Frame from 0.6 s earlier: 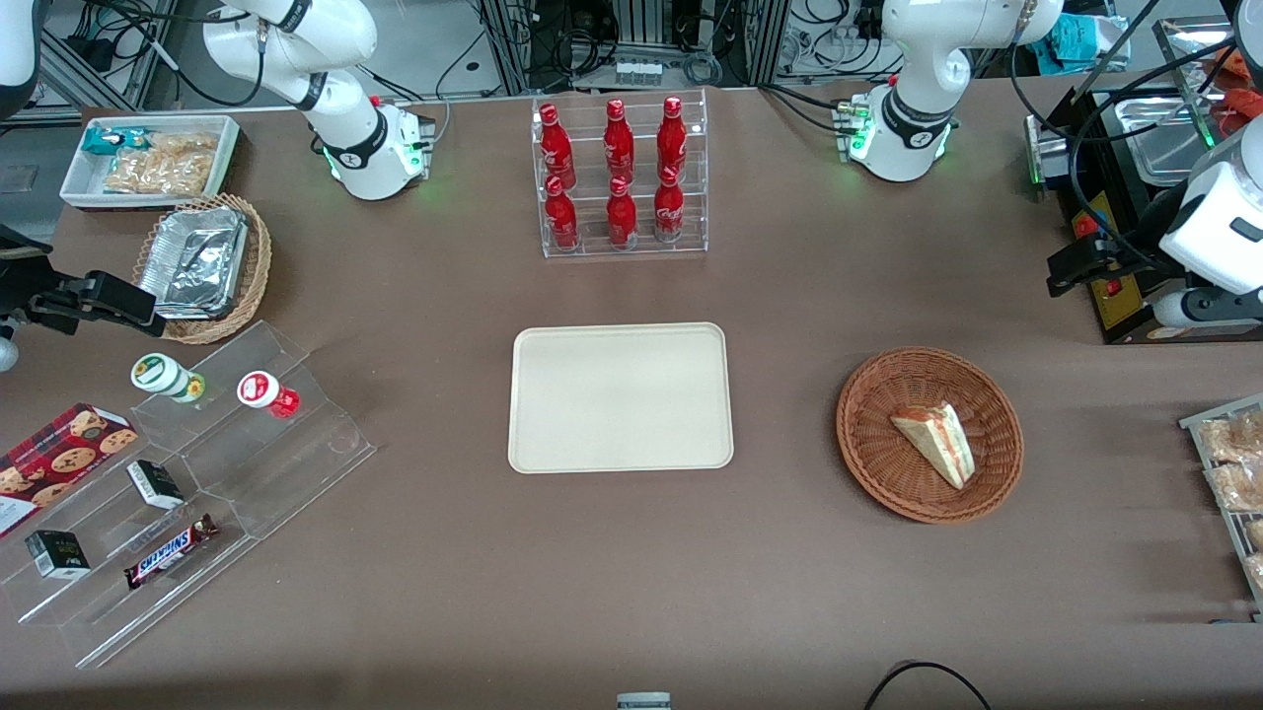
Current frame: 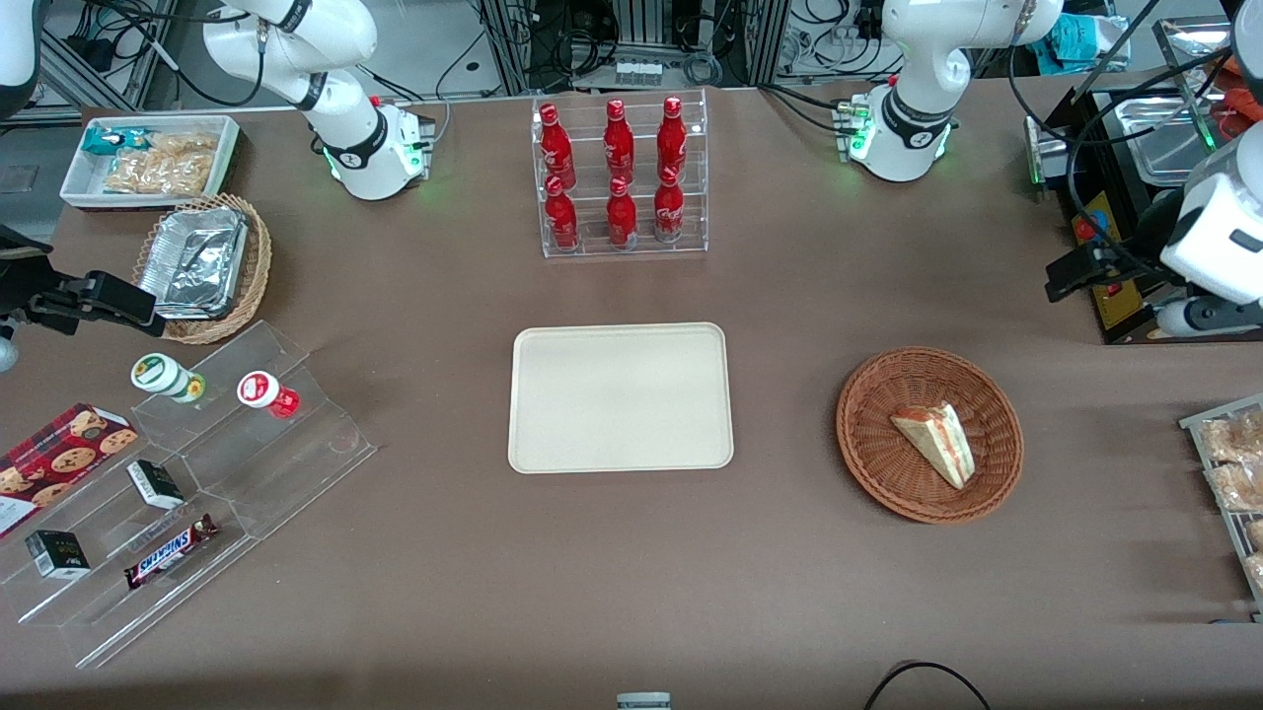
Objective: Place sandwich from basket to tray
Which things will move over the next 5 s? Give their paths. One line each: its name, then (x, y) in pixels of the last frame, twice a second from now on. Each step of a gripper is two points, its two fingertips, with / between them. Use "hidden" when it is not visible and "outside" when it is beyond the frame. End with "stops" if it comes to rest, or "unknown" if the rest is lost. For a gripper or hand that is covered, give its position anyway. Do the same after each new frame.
triangular sandwich: (935, 440) (935, 440) (935, 440) (935, 440) (933, 440) (898, 441) (775, 424) (659, 406) (632, 399) stops
gripper: (1052, 295)/(1133, 284) (998, 385)/(1058, 354) (952, 444)/(997, 407) (929, 444)/(969, 409) (930, 437)/(951, 418) (906, 431)/(918, 422) (742, 386)/(758, 382) (650, 371)/(665, 369) (620, 383)/(639, 382) (604, 384)/(659, 380) (746, 356)/(817, 348)

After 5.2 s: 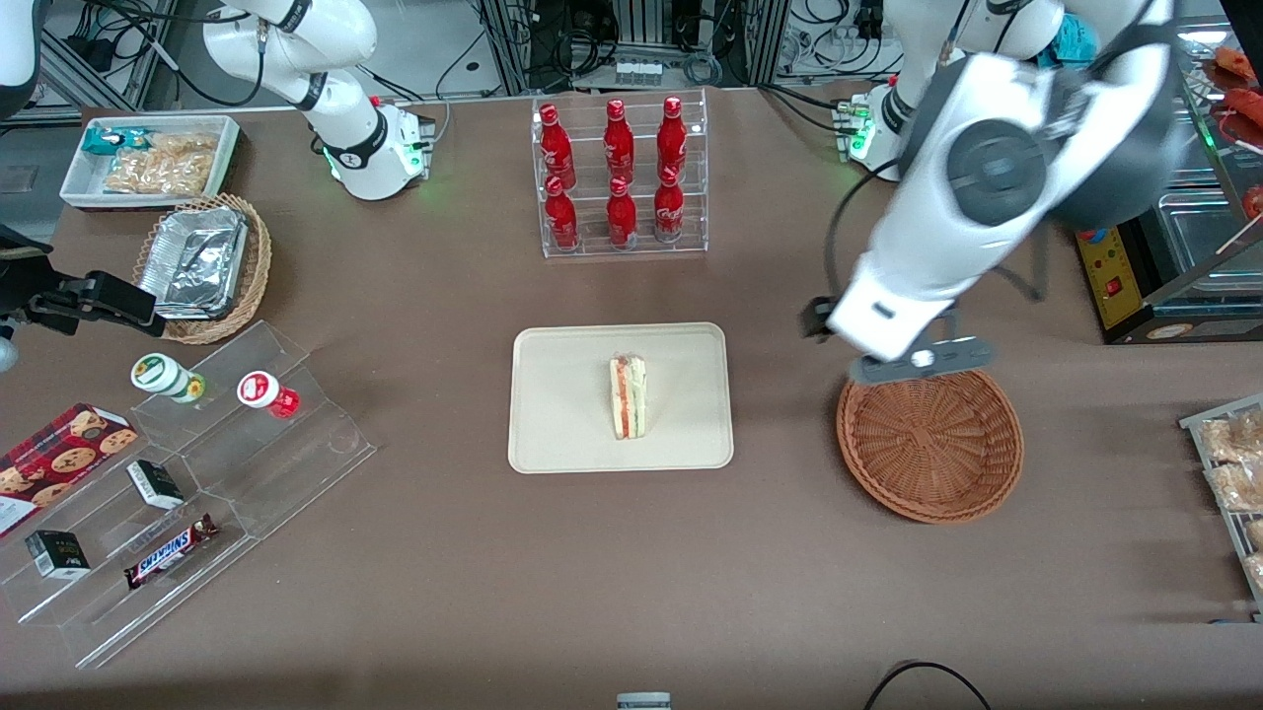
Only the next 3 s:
gripper: (823, 335)/(895, 324) (961, 291)/(1038, 279) (1027, 291)/(1104, 280) (1047, 291)/(1128, 280) (1095, 285)/(1179, 270) stops

